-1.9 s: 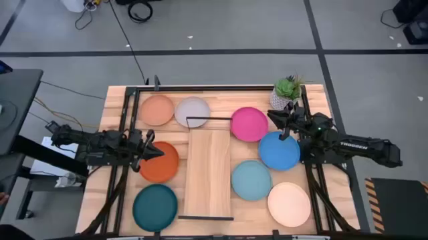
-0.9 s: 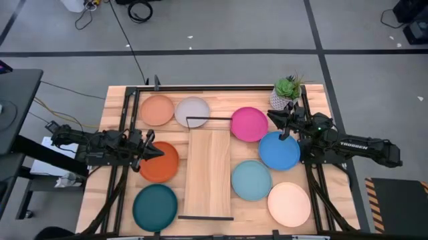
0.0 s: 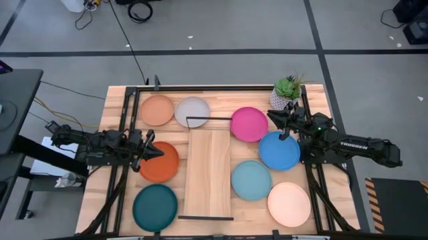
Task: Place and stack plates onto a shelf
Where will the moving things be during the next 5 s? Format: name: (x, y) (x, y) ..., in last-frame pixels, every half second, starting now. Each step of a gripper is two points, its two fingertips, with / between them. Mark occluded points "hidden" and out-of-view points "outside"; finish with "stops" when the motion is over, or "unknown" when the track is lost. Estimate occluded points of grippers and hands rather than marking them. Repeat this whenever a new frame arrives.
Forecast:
blue plate: (280, 151) (280, 151) (280, 151) (280, 151) (280, 151) (280, 151) (280, 151) (278, 144) (246, 145) (213, 148) (207, 143)
magenta plate: (249, 124) (249, 124) (249, 124) (249, 124) (249, 124) (249, 124) (249, 124) (243, 117) stops
robot's left gripper: (164, 154)/(164, 154) (163, 153)/(162, 154) (157, 160)/(157, 161) (160, 154)/(160, 154) (160, 149)/(160, 150) (160, 148)/(160, 149) (159, 148)/(159, 148) (159, 148)/(159, 148) (159, 147)/(159, 148) (160, 144)/(159, 145) (162, 132)/(162, 132)
robot's right gripper: (267, 113)/(268, 110) (268, 112)/(269, 109) (271, 106)/(271, 104) (254, 119)/(255, 117) (252, 140)/(253, 137) (256, 154)/(260, 149) (259, 158)/(264, 154) (264, 158)/(264, 158) (246, 167)/(246, 167) (223, 168)/(223, 168) (218, 161)/(217, 160)

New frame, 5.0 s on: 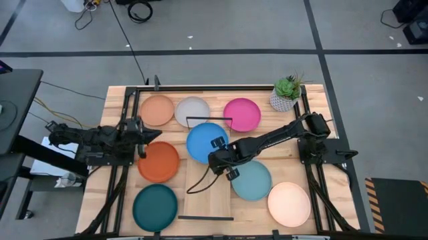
magenta plate: (242, 115) (242, 115) (242, 115) (241, 117) (235, 130) (228, 143) (221, 146) (214, 142) (209, 139) stops
robot's left gripper: (162, 132)/(162, 132) (165, 125)/(167, 128) (167, 125)/(169, 129) (170, 136)/(171, 139) (171, 145)/(171, 149) (170, 146)/(169, 150) (168, 135)/(169, 138) (166, 134)/(167, 137) (167, 131)/(169, 133) (173, 121)/(175, 123) (166, 122)/(167, 124)
robot's right gripper: (218, 161)/(217, 160) (232, 154)/(232, 150) (244, 141)/(244, 136) (245, 134)/(246, 128) (251, 140)/(251, 139) (245, 164)/(245, 164) (218, 164)/(218, 163) (218, 159)/(217, 155) (234, 164)/(233, 159) (240, 158)/(240, 154) (245, 161)/(245, 157)

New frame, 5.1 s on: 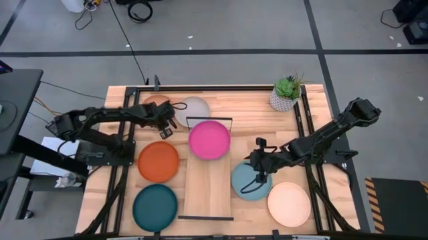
salmon plate: (157, 110) (156, 109) (156, 96) (188, 119) (200, 164) (202, 180) (205, 188) (207, 190) stops
robot's left gripper: (164, 120)/(166, 123) (160, 120)/(163, 124) (162, 112)/(162, 112) (183, 137)/(183, 138) (186, 187)/(185, 188) (186, 194)/(185, 195) (187, 200)/(186, 201) (187, 193)/(182, 199) (168, 175)/(169, 180) (169, 173)/(170, 179) (166, 176)/(167, 176)
robot's right gripper: (244, 163)/(244, 159) (243, 164)/(243, 160) (243, 163)/(243, 158) (243, 162)/(243, 158) (250, 158)/(250, 153) stops

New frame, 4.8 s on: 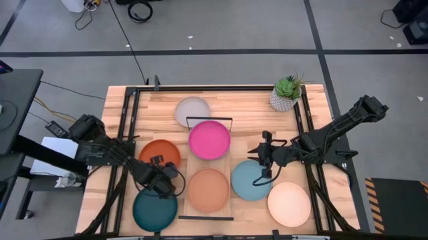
dark orange plate: (160, 159) (165, 159) (189, 156) (206, 146) (207, 143) (209, 140) stops
light grey plate: (193, 112) (193, 112) (193, 112) (193, 112) (193, 112) (193, 112) (193, 112) (193, 112) (193, 112) (185, 107) (181, 100)
robot's left gripper: (168, 176)/(168, 178) (167, 175)/(167, 175) (179, 175)/(179, 176) (194, 160)/(193, 161) (199, 153)/(196, 156) (188, 148)/(185, 155) (179, 117)/(180, 123) (175, 117)/(176, 121) (181, 117)/(181, 123) (181, 122)/(180, 126) (177, 109)/(177, 110)
robot's right gripper: (248, 158)/(248, 153) (247, 159)/(247, 154) (246, 159)/(246, 154) (245, 159)/(245, 154) (245, 159)/(245, 154) (245, 161)/(245, 156) (244, 158)/(244, 153) (241, 155)/(241, 150) (241, 155)/(241, 150) (235, 161)/(235, 157) (237, 161)/(237, 156)

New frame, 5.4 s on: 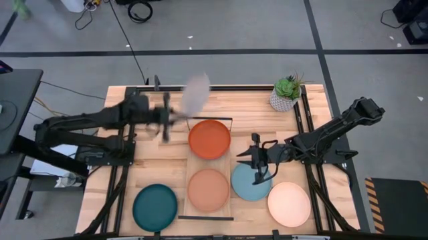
light grey plate: (195, 95) (202, 171) (208, 186) stops
dark teal plate: (155, 208) (155, 208) (155, 208) (155, 208) (155, 208) (155, 208) (157, 204) (164, 185) (177, 164) (196, 140) (206, 136)
robot's left gripper: (189, 117)/(189, 117) (184, 187)/(184, 188) (192, 201)/(191, 201) (191, 203)/(188, 206) (180, 193)/(177, 200) (162, 182)/(161, 189) (160, 183)/(159, 188) (153, 174)/(153, 174) (164, 143)/(164, 143) (178, 135)/(178, 135) (186, 133)/(188, 133)
robot's right gripper: (237, 161)/(237, 156) (247, 155)/(247, 151) stops

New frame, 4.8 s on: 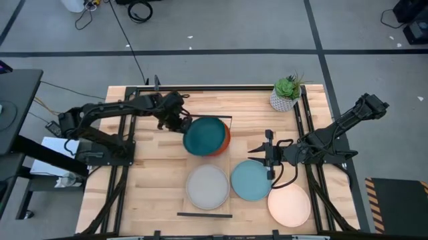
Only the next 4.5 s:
light teal plate: (251, 180) (251, 180) (251, 180) (251, 180) (252, 180) (253, 177) (242, 175) (221, 184) (215, 186) (208, 188)
robot's left gripper: (186, 133)/(187, 133) (186, 133)/(189, 134) (184, 139)/(185, 142) (182, 145)/(183, 150) (182, 145)/(182, 150) (181, 147)/(182, 151) (191, 149)/(190, 154) (189, 160)/(188, 165) stops
robot's right gripper: (248, 158)/(248, 153) (248, 159)/(248, 154) (246, 177)/(245, 173) (247, 199)/(246, 195) (251, 205)/(251, 197) (255, 199)/(255, 199) (254, 196)/(254, 196) (230, 200)/(230, 200) (226, 202)/(225, 200) (240, 201)/(238, 197)

